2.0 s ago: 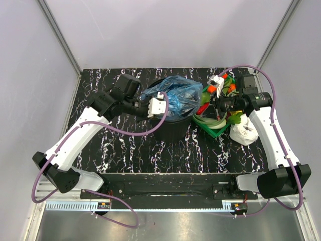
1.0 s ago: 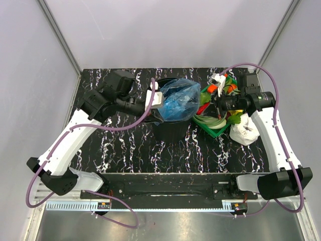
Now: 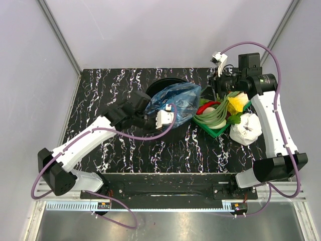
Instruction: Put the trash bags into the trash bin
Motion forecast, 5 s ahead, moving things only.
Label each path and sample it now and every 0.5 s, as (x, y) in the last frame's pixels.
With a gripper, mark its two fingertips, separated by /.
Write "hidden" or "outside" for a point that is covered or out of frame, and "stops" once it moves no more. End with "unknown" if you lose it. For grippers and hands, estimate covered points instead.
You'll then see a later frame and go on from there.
robot's left gripper: (162, 132)/(162, 132) (163, 137)/(163, 137) (162, 124)/(162, 142) (158, 111)/(159, 133) (152, 82)/(157, 100) (158, 92)/(160, 105) (157, 94)/(158, 95) (156, 88)/(156, 88) (151, 82)/(151, 82) (147, 82)/(147, 82) (147, 81)/(147, 81)
robot's right gripper: (198, 96)/(202, 92) (195, 89)/(201, 82) (191, 88)/(197, 81) (192, 92)/(198, 84) (194, 94)/(196, 91) (195, 91)/(196, 90) (196, 90)/(196, 89) (196, 85)/(196, 85) (194, 80)/(194, 80) (192, 81)/(192, 81) (191, 79)/(191, 79)

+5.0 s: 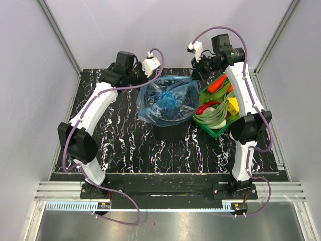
blue plastic trash bag: (169, 101) (168, 101) (169, 102) (171, 103) (171, 104) (171, 104) (171, 103) (172, 104) (173, 104) stops
robot's left gripper: (147, 81)/(147, 81) (148, 83)/(148, 83) (148, 89)/(148, 89) (140, 81)/(149, 93) (123, 68)/(136, 83) (131, 99)/(138, 118) (140, 107)/(145, 126) (144, 111)/(147, 123) (149, 122)/(149, 122) (151, 127)/(151, 127) (151, 128)/(151, 128)
robot's right gripper: (191, 79)/(191, 79) (190, 81)/(190, 81) (190, 89)/(190, 89) (192, 86)/(192, 86) (192, 86)/(192, 86) (193, 87)/(193, 87) (192, 87)/(192, 87) (192, 88)/(192, 88) (193, 94)/(193, 94) (193, 96)/(193, 96) (194, 98)/(194, 98)

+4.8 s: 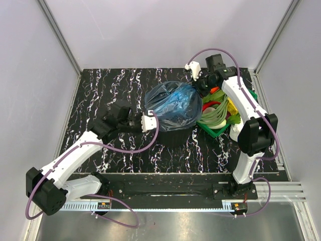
robot's left gripper: (151, 128)/(151, 128) (151, 129)/(151, 129) (154, 129)/(154, 129) (155, 130)/(155, 130) (154, 132)/(154, 132) (154, 135)/(154, 135) (157, 139)/(157, 139) (154, 138)/(154, 141) (152, 133)/(152, 145) (148, 122)/(149, 140) (131, 84)/(142, 100)
robot's right gripper: (193, 96)/(193, 96) (193, 99)/(193, 99) (193, 99)/(193, 99) (193, 98)/(193, 98) (193, 97)/(193, 97) (193, 95)/(193, 95) (196, 98)/(196, 98) (198, 98)/(198, 98) (200, 95)/(205, 89) (212, 87)/(220, 77) (204, 94)/(210, 78)

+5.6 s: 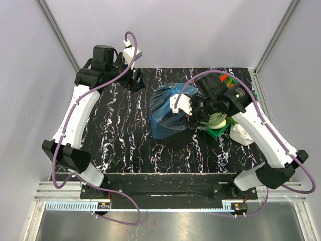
blue plastic trash bag: (174, 110) (174, 110) (175, 108) (178, 107) (178, 106) (173, 101) (168, 96) (168, 96) (168, 96) (170, 95) (171, 95)
black trash bin: (177, 115) (176, 115) (178, 115) (180, 114) (180, 114) (174, 109) (168, 103) stops
robot's left gripper: (133, 75)/(145, 85) (134, 75)/(145, 85) (134, 75)/(145, 86) (135, 75)/(146, 85) (135, 76)/(146, 85) (125, 72)/(139, 81) (109, 71)/(126, 77) (107, 77)/(124, 84) (122, 81)/(133, 97) (158, 99)/(157, 120) (159, 103)/(158, 117)
robot's right gripper: (191, 127)/(190, 111) (188, 131)/(187, 122) (186, 127)/(186, 127) (187, 127)/(187, 127) (182, 129)/(182, 129) (164, 120)/(164, 120) (150, 106)/(150, 106) (140, 105)/(148, 99) (153, 91)/(164, 82) (181, 73)/(195, 67) (186, 76)/(199, 70)

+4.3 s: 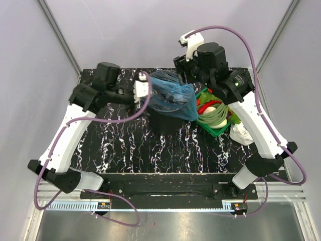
robot's left gripper: (148, 93)/(150, 114) (160, 101)/(158, 120) (159, 107)/(158, 113) (160, 110)/(160, 112) (160, 110)/(160, 110) (159, 110)/(159, 110) (156, 117)/(156, 117) (152, 129)/(152, 129) (153, 132)/(153, 132) (155, 133)/(155, 133) (157, 135)/(157, 135)
robot's right gripper: (177, 73)/(190, 66) (184, 76)/(197, 70) (189, 77)/(202, 71) (190, 79)/(202, 73) (189, 79)/(202, 73) (185, 78)/(198, 72) (179, 73)/(191, 67) (184, 70)/(195, 65) (179, 72)/(188, 67) (177, 78)/(185, 74) (177, 81)/(185, 77)

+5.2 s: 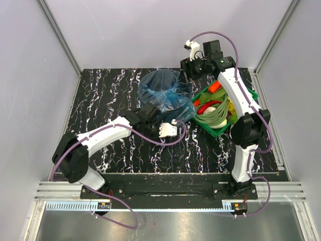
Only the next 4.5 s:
blue plastic trash bag: (167, 98) (167, 98) (166, 99) (166, 100) (166, 100) (166, 100) (166, 100) (166, 100) (165, 101) (159, 104)
robot's left gripper: (156, 137)/(156, 137) (158, 135)/(158, 135) (153, 138)/(153, 138) (153, 129)/(153, 144) (153, 122)/(154, 140) (134, 86)/(148, 100) (133, 76)/(147, 81) (142, 83)/(149, 85) (147, 79)/(148, 79) (150, 78)/(151, 79)
robot's right gripper: (177, 81)/(185, 77) (178, 81)/(186, 77) (179, 81)/(187, 76) (178, 82)/(187, 76) (180, 78)/(190, 72) (189, 69)/(201, 61) (187, 76)/(198, 70) (183, 85)/(188, 82) (183, 89)/(187, 87) (177, 102)/(186, 97)

